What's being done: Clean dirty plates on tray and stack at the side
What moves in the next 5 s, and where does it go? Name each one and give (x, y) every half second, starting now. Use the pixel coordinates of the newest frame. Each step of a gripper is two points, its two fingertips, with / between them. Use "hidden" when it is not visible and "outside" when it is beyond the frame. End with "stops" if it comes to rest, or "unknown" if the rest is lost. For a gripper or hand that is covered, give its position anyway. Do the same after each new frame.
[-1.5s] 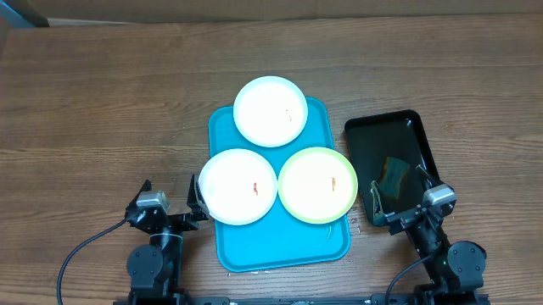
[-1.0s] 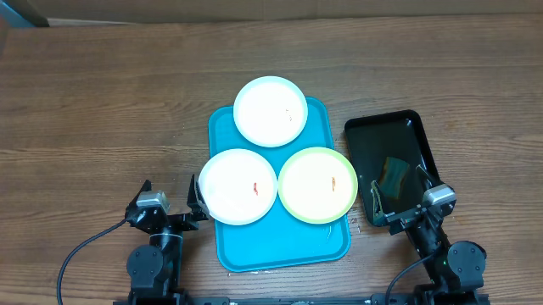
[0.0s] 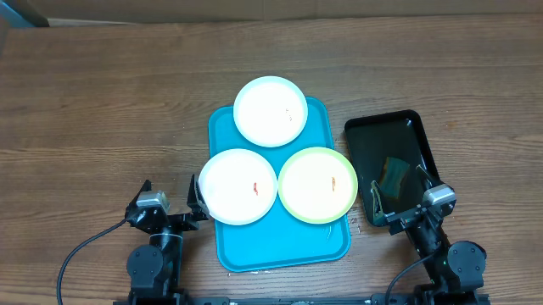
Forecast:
robot's left gripper: (151, 182)/(194, 177) (151, 182)/(194, 177) (151, 182)/(194, 177) (151, 182)/(194, 177) (151, 182)/(194, 177) (151, 182)/(194, 177) (151, 182)/(194, 177) (151, 182)/(194, 177) (151, 182)/(194, 177) (150, 181)/(193, 176) (166, 171)/(207, 175)

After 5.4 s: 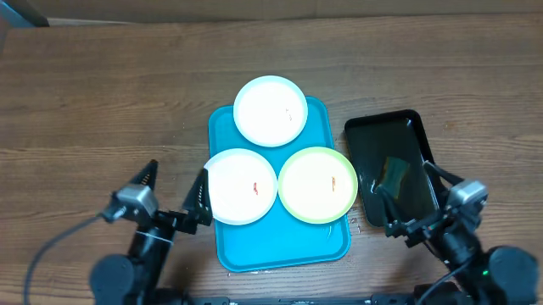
green and yellow sponge: (392, 179) (392, 179) (392, 179) (392, 179) (391, 177) (392, 167) (394, 169) stops
robot's left gripper: (157, 161)/(203, 168) (155, 142)/(204, 137) (182, 153)/(221, 146) (162, 148)/(212, 153) (162, 145)/(210, 149) (161, 145)/(211, 149) (161, 145)/(211, 149) (161, 145)/(211, 148) (162, 148)/(211, 151) (166, 153)/(214, 154) (184, 159)/(226, 163)
robot's right gripper: (382, 185)/(426, 163) (379, 148)/(422, 140) (393, 152)/(423, 165) (393, 167)/(413, 176) (398, 169)/(398, 169) (398, 160)/(409, 165) (387, 182)/(388, 182) (388, 162)/(402, 166) (394, 173)/(397, 174) (390, 163)/(403, 167) (392, 174)/(392, 174)

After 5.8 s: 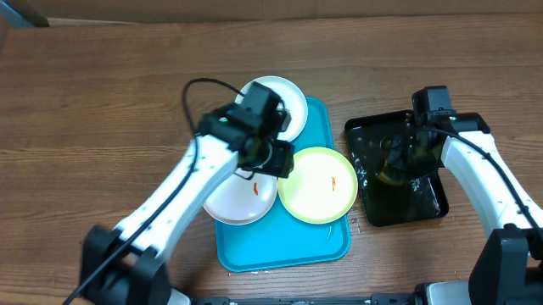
yellow-green plate: (317, 185) (317, 186) (316, 186) (316, 184) (317, 183) (316, 182) (316, 181) (315, 180) (314, 178) (312, 173) (332, 151)
green and yellow sponge: (395, 168) (394, 170) (392, 171) (359, 173) (315, 179) (338, 174) (361, 169) (385, 162) (392, 173) stops
robot's left gripper: (268, 163)/(291, 167) (279, 172)/(294, 174) (279, 178)/(279, 178) (278, 178)/(278, 178) (280, 179)/(280, 179) (283, 178)/(284, 178) (285, 181)/(285, 181) (276, 179)/(277, 179) (274, 174)/(279, 174) (280, 172)/(280, 172) (287, 134)/(287, 134)
robot's right gripper: (396, 167)/(397, 167) (395, 168)/(396, 168) (394, 171)/(394, 171) (351, 170)/(352, 170) (319, 180)/(319, 180) (343, 186)/(343, 186) (367, 187)/(367, 187) (398, 156)/(398, 156) (390, 169)/(401, 174) (417, 129)/(438, 140) (422, 130)/(446, 142)

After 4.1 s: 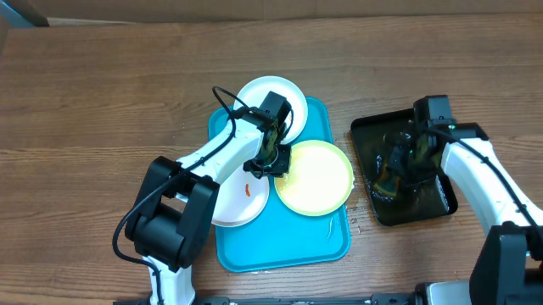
yellow-green plate: (314, 178) (312, 172) (343, 141) (383, 105) (393, 97) (389, 104) (390, 100) (392, 102) (369, 101) (339, 100) (168, 96)
robot's left gripper: (273, 173)/(282, 173) (277, 176)/(277, 176) (300, 123)/(300, 123) (353, 90)/(353, 90) (375, 91)/(375, 91) (372, 90)/(372, 90) (378, 80)/(378, 80) (384, 85)/(384, 85) (378, 87)/(379, 87) (322, 90)/(323, 90) (116, 114)/(116, 114)
robot's right gripper: (390, 167)/(403, 173) (420, 129)/(443, 140) (422, 130)/(446, 142) (459, 144)/(480, 162) (458, 144)/(478, 162) (458, 144)/(478, 162) (457, 144)/(478, 162) (457, 145)/(478, 163) (457, 145)/(477, 163) (456, 146)/(476, 164) (450, 145)/(472, 161)

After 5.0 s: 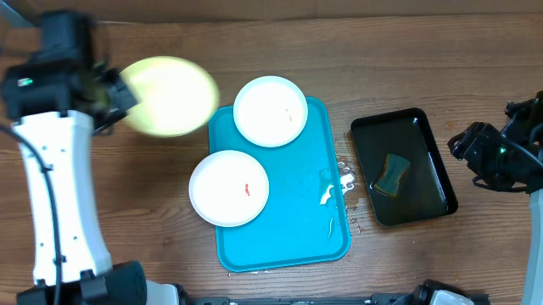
yellow-green plate: (168, 96) (110, 160) (121, 170) stops
white plate: (229, 188) (229, 188) (229, 188) (229, 188) (232, 188) (266, 193) (276, 192) stops
robot's left gripper: (116, 114)/(116, 114) (83, 182)/(83, 182) (94, 189)/(112, 165) (172, 169)/(200, 164) (190, 191)/(199, 190) (227, 190)/(227, 190) (236, 187)/(240, 187) (229, 189)/(245, 189) (229, 189)/(246, 188) (224, 189)/(251, 189) (223, 189)/(253, 189)
robot's right gripper: (450, 145)/(472, 161) (449, 145)/(471, 161) (449, 145)/(471, 161) (442, 147)/(463, 162) (441, 147)/(462, 162) (436, 147)/(457, 161) (399, 159)/(417, 167) (391, 173)/(400, 178) (394, 179)/(408, 185) (386, 192)/(403, 198) (394, 189)/(403, 192)

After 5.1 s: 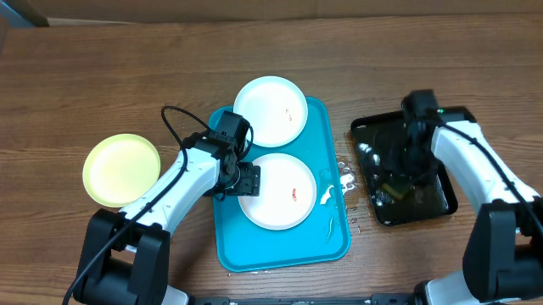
white plate: (277, 191) (277, 191) (277, 191) (280, 192) (284, 192) (284, 192) (288, 197) (296, 197) (288, 193) (288, 193) (284, 190)
green and yellow sponge: (398, 182) (397, 181) (395, 180) (388, 173) (344, 159) (284, 186) (297, 198) (323, 203) (350, 181) (393, 155) (389, 172)
robot's left gripper: (222, 189)/(254, 189) (224, 184)/(256, 185) (231, 178)/(254, 180) (244, 185)/(245, 185) (247, 187)/(248, 187) (248, 187)/(248, 187) (251, 189)/(251, 189) (258, 191)/(258, 191) (250, 189)/(250, 189) (250, 189)/(250, 189) (245, 186)/(249, 186)
robot's right gripper: (391, 175)/(410, 182) (397, 179)/(406, 183) (401, 181)/(402, 181) (395, 188)/(395, 188) (347, 162)/(347, 162) (288, 186)/(288, 186) (307, 201)/(307, 201) (333, 207)/(333, 207) (356, 178)/(356, 178) (401, 153)/(401, 153) (386, 160)/(399, 166)

